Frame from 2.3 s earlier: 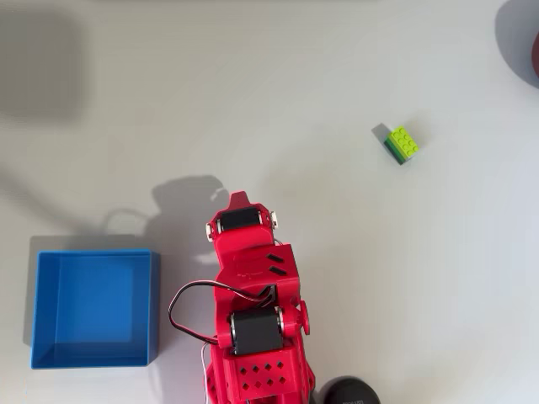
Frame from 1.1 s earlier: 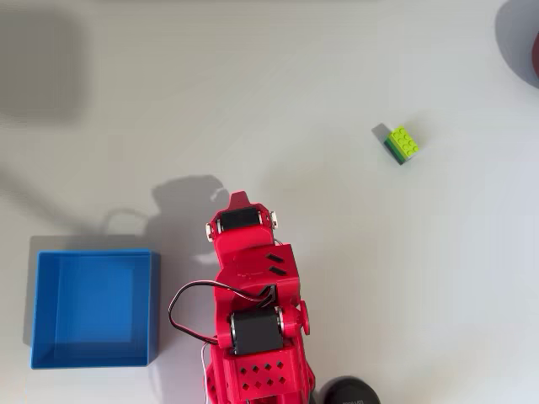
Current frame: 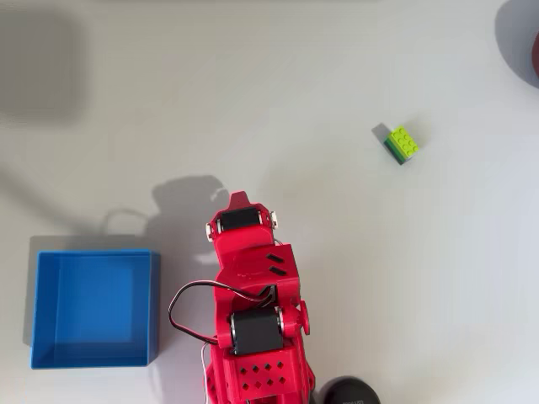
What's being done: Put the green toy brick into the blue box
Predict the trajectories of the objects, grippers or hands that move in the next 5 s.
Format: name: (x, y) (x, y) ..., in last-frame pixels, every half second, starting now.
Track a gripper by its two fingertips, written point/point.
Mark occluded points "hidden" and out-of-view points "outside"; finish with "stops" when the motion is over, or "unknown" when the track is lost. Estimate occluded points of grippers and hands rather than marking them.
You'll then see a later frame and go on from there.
red robot gripper: (239, 193)/(240, 199) (237, 188)/(239, 195) (236, 183)/(237, 190) (270, 169)/(266, 186) (328, 150)/(315, 183) (386, 130)/(365, 179) (396, 133)/(374, 171) (406, 136)/(384, 163) (399, 133)/(378, 154) (364, 120)/(350, 142) (329, 108)/(321, 131)

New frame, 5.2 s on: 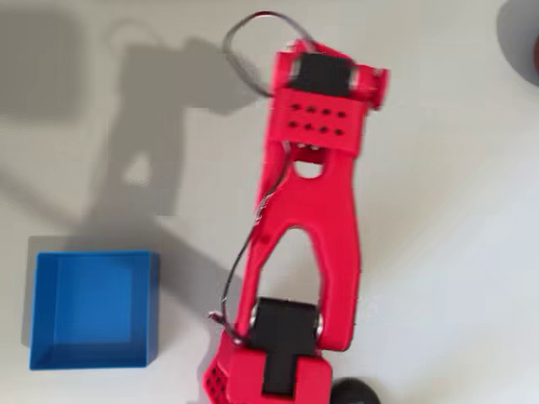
green toy brick: hidden hidden (56, 274) (70, 286) (94, 306) (106, 308) (110, 308) stops
red robot gripper: (315, 103)/(310, 126) (141, 143)/(152, 163) (66, 232)/(85, 245) (53, 285)/(83, 295) (67, 305)/(108, 316) (85, 210)/(115, 234) (131, 176)/(152, 201) (197, 184)/(208, 201) (262, 191)/(264, 200) (274, 194)/(274, 201) (273, 195)/(273, 202)

